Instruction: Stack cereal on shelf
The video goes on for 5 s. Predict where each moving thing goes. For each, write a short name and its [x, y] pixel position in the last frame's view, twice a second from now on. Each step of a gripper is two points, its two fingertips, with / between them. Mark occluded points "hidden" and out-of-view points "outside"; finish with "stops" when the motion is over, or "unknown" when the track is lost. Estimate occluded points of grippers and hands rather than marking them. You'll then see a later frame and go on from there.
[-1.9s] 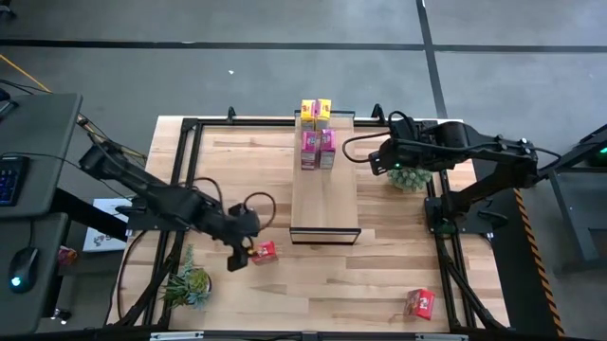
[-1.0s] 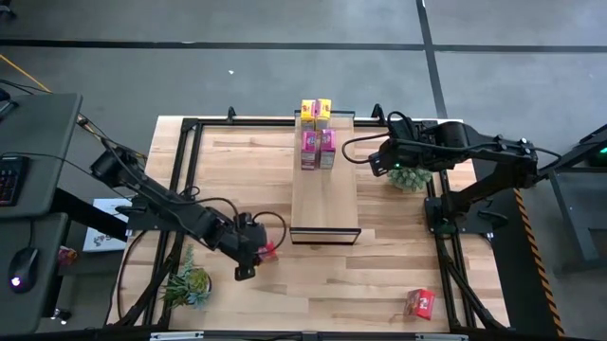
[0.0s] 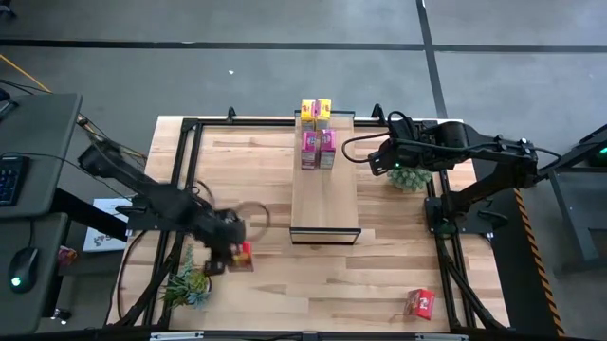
red cereal box: [241, 257] [295, 194] [304, 188] [311, 184] stops
robot's left gripper: [238, 250]/[237, 260] [285, 189]/[285, 199] [308, 179]/[308, 192] [311, 174]/[311, 190] [309, 154]/[310, 175] [271, 152]/[271, 153] [277, 168]/[277, 168] [302, 169]/[302, 169] [305, 174]/[305, 174] [301, 182]/[301, 182] [298, 189]/[298, 189]
robot's right gripper: [385, 151]/[385, 151] [382, 151]/[382, 151] [381, 149]/[381, 149] [381, 149]/[381, 149] [381, 148]/[381, 148] [363, 170]/[363, 170] [319, 208]/[319, 208] [319, 202]/[319, 202] [321, 195]/[321, 195] [321, 187]/[321, 187] [315, 180]/[315, 180]

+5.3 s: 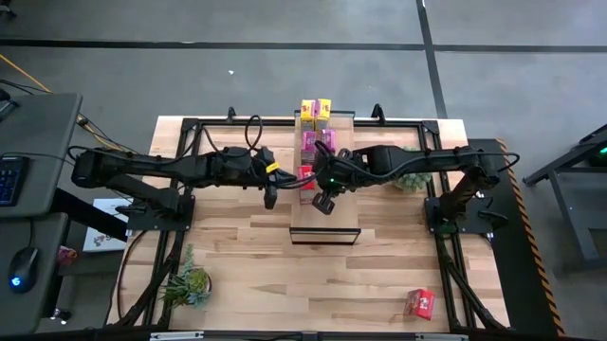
robot's left gripper: [297, 180]/[297, 180] [299, 175]/[299, 175] [299, 178]/[299, 178] [272, 157]/[272, 157] [265, 160]/[265, 160] stops
robot's right gripper: [318, 185]/[318, 185] [316, 188]/[316, 188] [318, 188]/[318, 188] [353, 195]/[353, 195] [388, 225]/[388, 225] [423, 237]/[423, 237] [429, 264]/[446, 262] [417, 299]/[439, 297] [421, 307]/[444, 304] [420, 303]/[443, 301] [418, 302]/[441, 300]

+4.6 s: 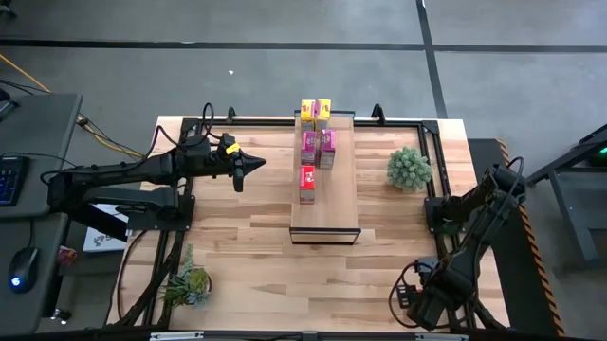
red cereal box: hidden hidden hidden hidden hidden hidden [419, 303] [418, 302] hidden hidden [399, 302]
robot's right gripper: [421, 304]/[444, 302] [418, 301]/[441, 299] [420, 296]/[443, 294] [407, 308]/[428, 304] [433, 323]/[435, 301] [433, 316]/[421, 292] [436, 315]/[422, 293] [433, 314]/[418, 293] [431, 307]/[418, 287] [431, 308]/[420, 293] [423, 300]/[419, 291]

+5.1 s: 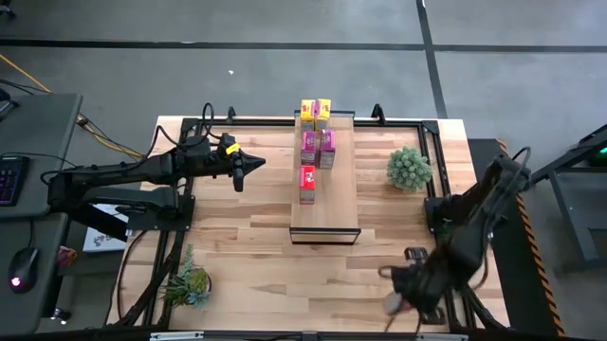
red cereal box: [399, 302] [341, 204] [339, 189] [338, 181] [339, 182] [340, 182] [340, 182] [340, 182] [338, 182] [334, 183] [331, 184]
robot's right gripper: [416, 303]/[413, 293] [353, 215]/[356, 208] [340, 187]/[347, 184] [340, 179]/[347, 176] [340, 179]/[348, 177] [335, 180]/[348, 176] [335, 166]/[348, 159] [367, 162]/[367, 162] [347, 176]/[347, 176] [346, 189]/[346, 189] [336, 193]/[336, 193]

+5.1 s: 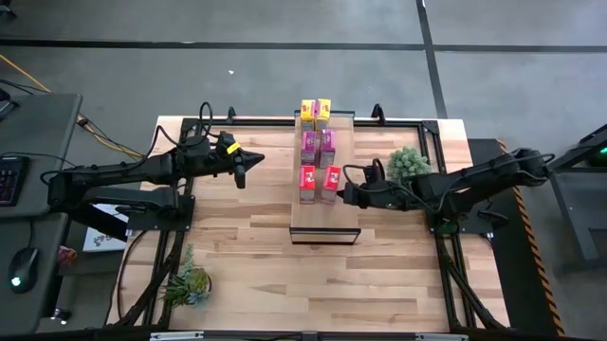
robot's left gripper: [264, 157]/[264, 157] [265, 158]/[265, 158] [265, 158]/[265, 158] [265, 158]/[265, 158] [253, 165]/[253, 165] [229, 186]/[229, 186] [227, 194]/[227, 194] [239, 203]/[239, 203] stops
robot's right gripper: [336, 194]/[336, 194] [337, 184]/[337, 184] [337, 177]/[337, 177] [336, 174]/[336, 174] [349, 167]/[349, 167] [347, 178]/[347, 178] [342, 177]/[342, 177] [360, 179]/[360, 179] [395, 190]/[395, 190] [395, 186]/[395, 186] [384, 194]/[384, 194]

